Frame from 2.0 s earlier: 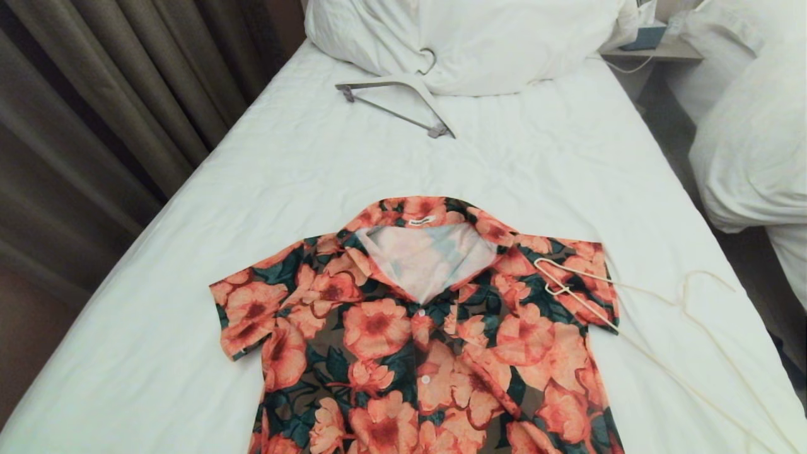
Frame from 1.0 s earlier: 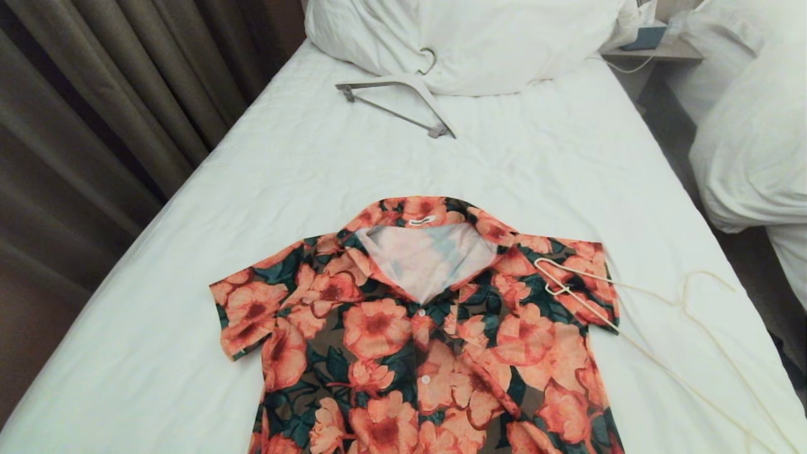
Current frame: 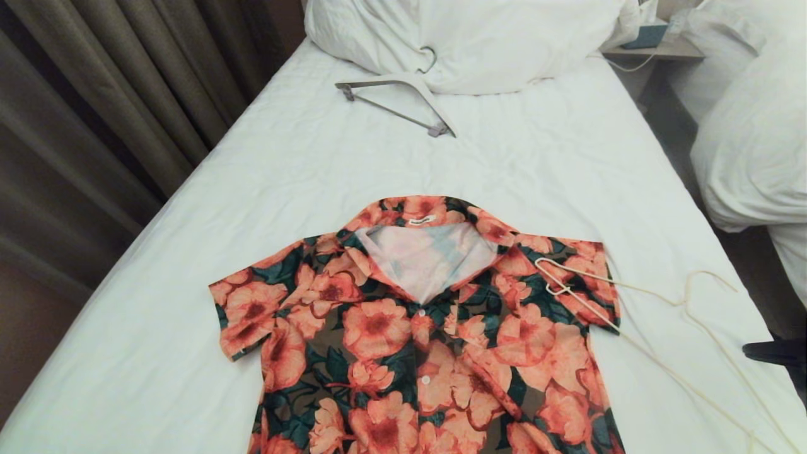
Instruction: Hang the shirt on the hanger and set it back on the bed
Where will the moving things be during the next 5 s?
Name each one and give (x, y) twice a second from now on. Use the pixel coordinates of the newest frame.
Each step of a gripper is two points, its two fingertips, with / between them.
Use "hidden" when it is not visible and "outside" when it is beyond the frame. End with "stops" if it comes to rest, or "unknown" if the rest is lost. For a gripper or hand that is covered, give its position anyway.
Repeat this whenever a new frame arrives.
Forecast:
cream wire hanger: (678, 343) (678, 343) (678, 343) (678, 343) (677, 342) (677, 337) (683, 325) (685, 308) (670, 294) (676, 279) (671, 269)
robot's left gripper: outside outside outside outside outside outside outside outside outside outside (150, 414)/(151, 414)
robot's right gripper: (738, 346)/(738, 347) (751, 357)/(756, 367) (737, 336)/(740, 358) (707, 330)/(696, 350) (677, 331)/(664, 348) (667, 338)/(666, 339) (683, 325)/(682, 325) (694, 324)/(693, 322) (678, 315)/(677, 312) (699, 306)/(697, 303) (700, 293)/(698, 290)

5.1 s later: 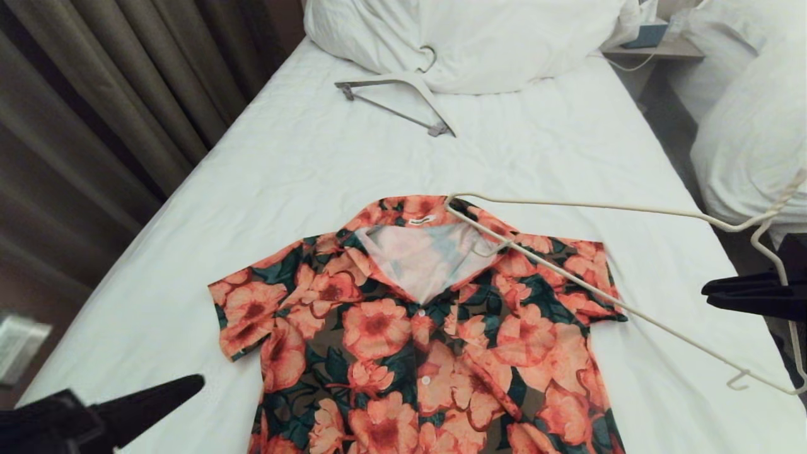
cream wire hanger: (670, 266) (665, 250) (661, 234) (659, 236) (655, 241) (651, 245) (649, 247) (638, 258) (617, 269) (596, 280) (584, 283)
robot's left gripper: (197, 381)/(198, 381) (337, 294)/(337, 294) (356, 284)/(378, 284) (341, 260)/(378, 260) (341, 249)/(382, 250) (345, 249)/(369, 249) (357, 235)/(357, 235) (352, 213)/(353, 213) (341, 193)/(342, 193) (335, 191)/(336, 191) (354, 192)/(355, 192)
robot's right gripper: (699, 291)/(697, 288) (695, 267)/(693, 264) (690, 256)/(688, 253) (681, 260)/(679, 258) (675, 264)/(673, 262) (669, 267)/(668, 264) (667, 271)/(665, 268) (656, 283)/(654, 280) (632, 301)/(630, 298) (616, 307)/(615, 305) (599, 305)/(598, 302)

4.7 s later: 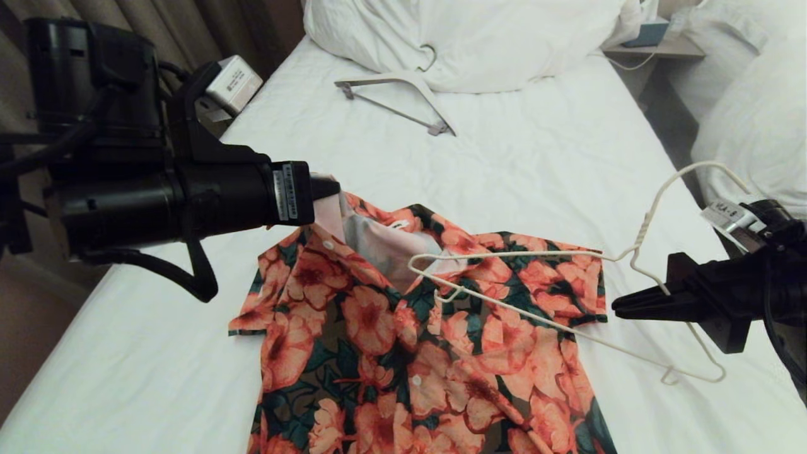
floral short-sleeve shirt: (419, 335) (425, 336) (432, 337) (436, 338) hidden (475, 357) stops
cream wire hanger: (589, 284) (581, 283) (574, 283) (569, 282) hidden hidden (554, 277) (551, 274) (553, 273) (558, 274) (566, 277)
robot's left gripper: (335, 188)/(336, 188) (376, 202)/(378, 202) (468, 224)/(470, 224) (567, 273)/(569, 274) (692, 339)/(696, 341) (694, 352)/(698, 355) (648, 360)/(751, 430) (580, 440)/outside (500, 419)/outside (438, 332)/(525, 401) (343, 374)/(381, 417)
robot's right gripper: (608, 309)/(607, 306) (598, 304)/(597, 301) (593, 303)/(592, 300) (588, 311)/(586, 308) (584, 310)/(582, 306) (585, 311)/(583, 307) (583, 306)/(581, 302) (584, 297)/(582, 293) (585, 295)/(583, 292) (592, 298)/(590, 295) (601, 300)/(599, 296)

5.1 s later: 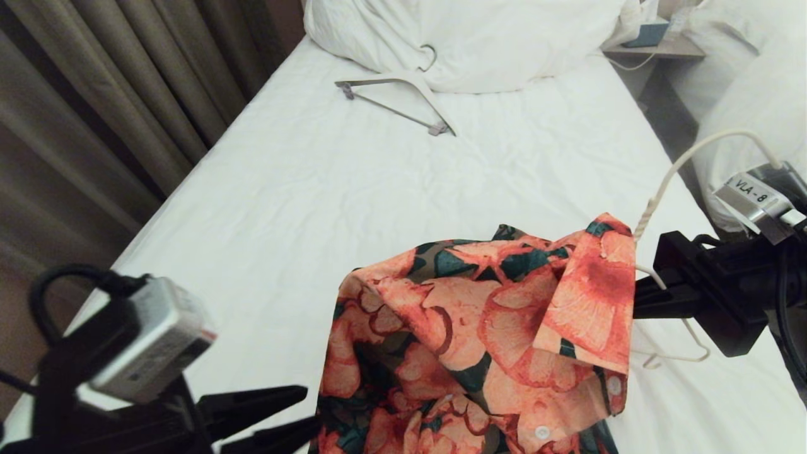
floral short-sleeve shirt: (474, 354) (466, 360) (459, 363) (456, 363) (454, 363) (454, 363) (454, 363) (454, 366) (450, 364) (448, 360) (447, 347)
cream wire hanger: (559, 282) (537, 301) (518, 311) (512, 312) (512, 313) (511, 315) (508, 318) (513, 321) (514, 318) (526, 307) (535, 279)
robot's left gripper: (302, 397)/(317, 417) (199, 362)/(200, 364) (217, 272)/(254, 319) (320, 247)/(392, 331) (416, 255)/(510, 347) (455, 289)/(547, 386) (476, 297)/(551, 376) (508, 336)/(514, 343) (492, 328)/(498, 335) (492, 311)/(498, 317) (481, 268)/(487, 272)
robot's right gripper: (596, 308)/(593, 304) (579, 338)/(576, 334) (567, 345)/(564, 340) (562, 346)/(560, 342) (563, 351)/(560, 346) (565, 354)/(562, 349) (564, 355)/(561, 350) (564, 345)/(561, 339) (569, 329)/(565, 322) (625, 353)/(580, 290) (687, 328)/(642, 270)

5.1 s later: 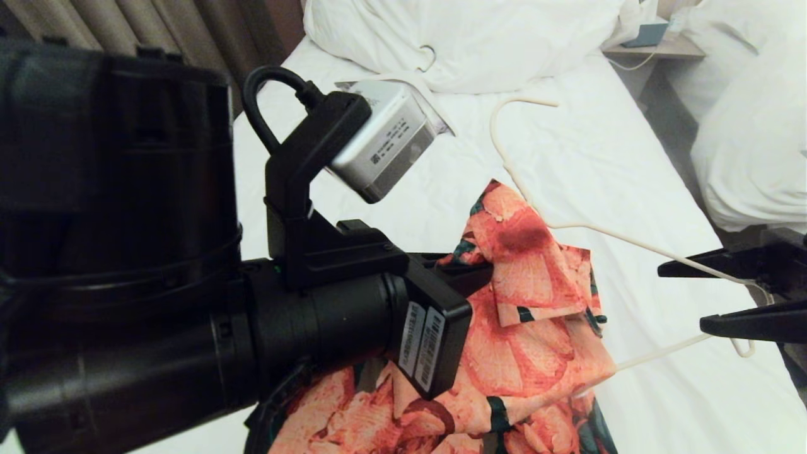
floral short-sleeve shirt: (446, 346) (436, 341) (402, 327) (360, 310) (349, 301) (357, 303) (358, 303) (358, 304) (360, 306) (359, 304) (378, 309)
cream wire hanger: (536, 275) (457, 265) (414, 225) (375, 187) (365, 172) (372, 175) (371, 176) (371, 177) (374, 180) (372, 177) (390, 187)
robot's left gripper: (476, 262)/(483, 266) (443, 260)/(448, 263) (408, 233)/(413, 235) (353, 193)/(357, 194) (342, 167)/(346, 168) (355, 177)/(359, 178) (352, 175)/(356, 176) (354, 177)/(358, 178) (359, 182)/(363, 183) (355, 178)/(359, 179) (362, 181)/(366, 182)
robot's right gripper: (697, 324)/(651, 270) (740, 289)/(701, 257) (745, 267)/(715, 251) (681, 270)/(691, 277) (647, 294)/(648, 294) (554, 293)/(567, 294) (483, 280)/(512, 277) (460, 294)/(495, 283) (453, 296)/(474, 285) (456, 291)/(456, 291) (493, 256)/(494, 256)

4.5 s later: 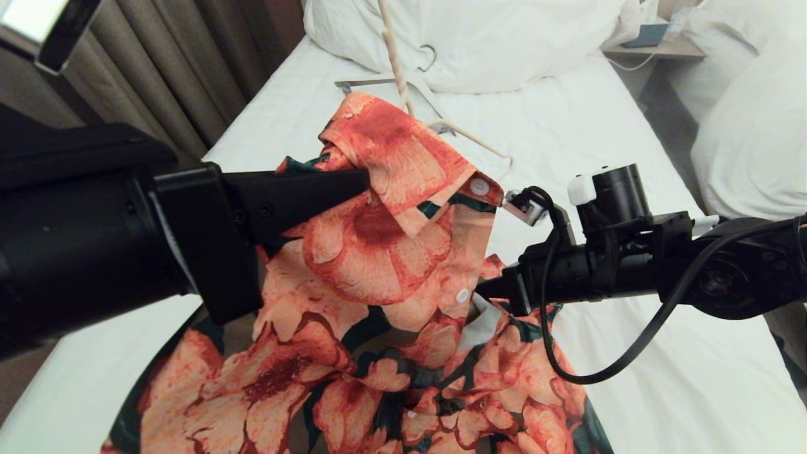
floral short-sleeve shirt: (358, 304) (377, 309) (396, 314) (413, 321) (425, 331) (425, 331) (415, 323) (403, 316) stops
cream wire hanger: (371, 177) (389, 186) (408, 196) (426, 210) (444, 231) (443, 230) (428, 213) (414, 200) stops
robot's left gripper: (355, 178)/(359, 179) (362, 181)/(366, 182) (386, 182)/(390, 183) (423, 218)/(428, 219) (443, 244)/(448, 245) (444, 245)/(449, 247) (423, 214)/(427, 215) (411, 202)/(415, 203) (408, 198)/(412, 199) stops
robot's right gripper: (455, 292)/(456, 292) (491, 258)/(491, 258) (514, 232)/(515, 232) (535, 212)/(536, 213) (542, 198)/(543, 198) (543, 216)/(543, 216) (533, 271)/(548, 272) (476, 285)/(508, 276) (457, 281)/(497, 271) (446, 290)/(473, 282) (462, 268)/(463, 268)

